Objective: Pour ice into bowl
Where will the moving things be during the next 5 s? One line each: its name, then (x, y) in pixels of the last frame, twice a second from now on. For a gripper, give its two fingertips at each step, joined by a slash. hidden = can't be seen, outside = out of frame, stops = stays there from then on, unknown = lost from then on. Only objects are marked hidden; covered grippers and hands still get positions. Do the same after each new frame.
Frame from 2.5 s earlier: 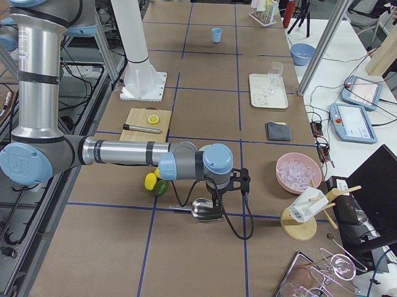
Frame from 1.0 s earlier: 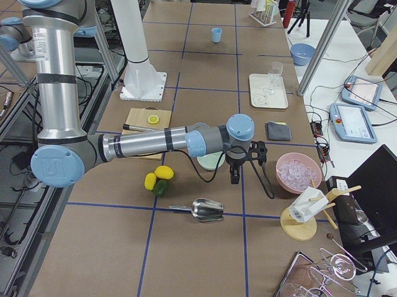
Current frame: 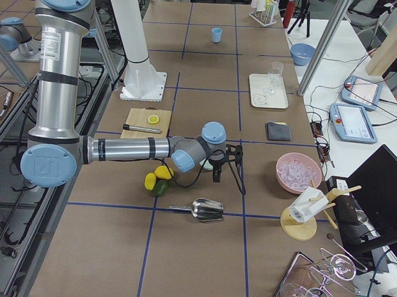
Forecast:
pale green bowl: (210, 157) (210, 157) (210, 157) (210, 157) (215, 143) (222, 124) (222, 93) (221, 78) (220, 72) (219, 67) (217, 66)
robot's left gripper: outside/(215, 2) (217, 1)/(215, 6) (216, 2)/(215, 8) (216, 3)/(214, 9) (216, 7)/(214, 13) (213, 9)/(212, 15) (210, 14)/(210, 20) (209, 21)/(208, 27) (209, 25)/(208, 31) (209, 27)/(208, 34) (209, 30)/(208, 36)
robot's right gripper: (220, 162)/(218, 179) (213, 158)/(211, 175) (208, 162)/(206, 177) (206, 168)/(205, 174) (205, 165)/(204, 167) (217, 136)/(217, 137) (218, 97)/(218, 98) (213, 80)/(213, 81) (219, 75)/(219, 76) (217, 73)/(217, 73) (212, 72)/(212, 73)

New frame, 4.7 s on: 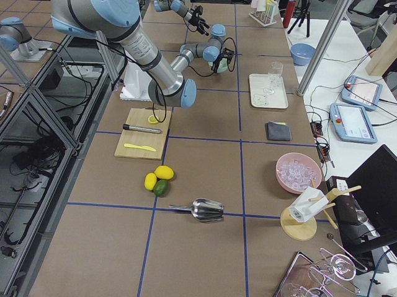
light blue cup: hidden hidden (216, 35) (216, 35) (216, 35) (217, 34) (218, 32) (219, 31) (221, 30) (224, 29) (226, 28)
robot's left gripper: (209, 28)/(208, 35) (209, 31)/(209, 37) (210, 32)/(209, 39) (212, 31)/(211, 37) (216, 31)/(216, 38) (218, 32)/(218, 39) (219, 32)/(219, 38) (223, 30)/(223, 36) (226, 27)/(225, 33) (229, 28)/(226, 35) (230, 27)/(227, 34)
robot's right gripper: (215, 72)/(215, 73) (211, 72)/(211, 73) (213, 65)/(209, 74) (217, 62)/(213, 72) (224, 69)/(220, 79) (226, 74)/(223, 84) (226, 73)/(223, 84) (225, 74)/(223, 84) (220, 78)/(217, 90) stops

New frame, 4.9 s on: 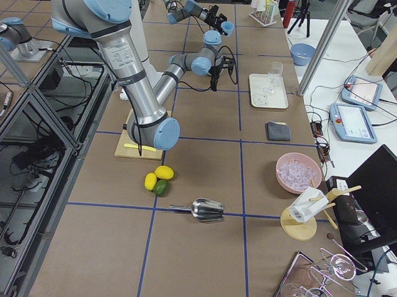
light blue cup: (226, 28) (224, 33) (221, 39) hidden hidden hidden hidden (219, 42) stops
robot's left gripper: (230, 27)/(227, 35) (227, 32)/(225, 39) (224, 39)/(222, 47) (221, 43)/(219, 51) (220, 44)/(217, 53) (221, 41)/(219, 50) (222, 41)/(219, 48) (223, 41)/(220, 47) stops

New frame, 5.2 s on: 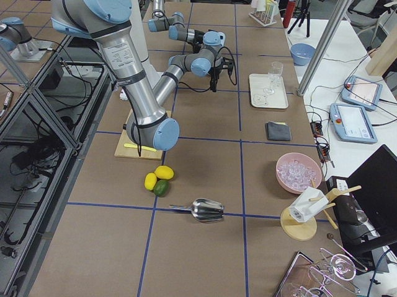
light blue cup: (219, 39) (220, 36) (223, 32) (226, 28) (226, 25) (224, 23) (223, 22) (219, 27) (218, 31) (217, 34) (216, 35)
robot's left gripper: (223, 38)/(219, 44) (224, 35)/(219, 43) (228, 34)/(222, 42) (231, 28)/(226, 36) (228, 22)/(223, 30) (225, 23)/(222, 29) (225, 20)/(223, 25) (221, 26)/(220, 30) (220, 31)/(219, 36) stops

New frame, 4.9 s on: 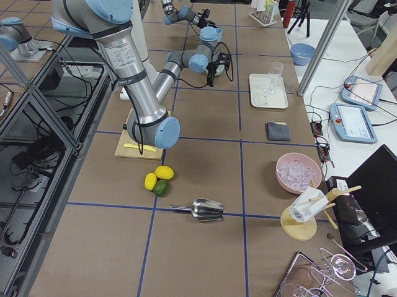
pale green bowl: (214, 68) (214, 68) (214, 68) (214, 68) (214, 68) (214, 68) (213, 64) (216, 56) (218, 79) (219, 107) (221, 133)
robot's left gripper: (219, 30)/(217, 36) (217, 25)/(214, 32) (217, 24)/(213, 31) (224, 18)/(218, 25) (229, 12)/(224, 20) (233, 10)/(229, 18) (238, 6)/(233, 15) (237, 2)/(232, 10) outside/(227, 2) outside outside
robot's right gripper: (214, 74)/(212, 86) (212, 73)/(209, 85) (209, 69)/(206, 81) (215, 66)/(212, 77) (216, 68)/(213, 78) (213, 73)/(211, 79) (212, 72)/(212, 72) (215, 62)/(215, 63) (218, 76)/(218, 77) (225, 112)/(225, 112) (220, 144)/(220, 145)

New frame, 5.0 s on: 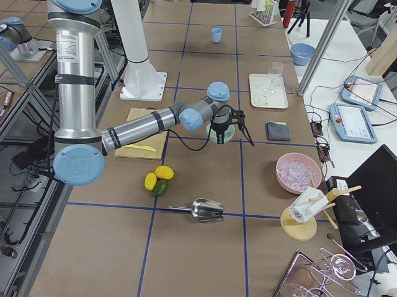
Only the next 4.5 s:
pale green bowl: (221, 132) (219, 144) (218, 155) (217, 156) stops
robot's right gripper: (221, 142)/(221, 143) (218, 160)/(218, 160) (217, 165)/(217, 166) (215, 165)/(215, 167) (217, 151)/(217, 167) (223, 157)/(225, 175) (220, 176)/(224, 196) (210, 186)/(211, 209) (211, 196)/(211, 220) (213, 196)/(213, 220)

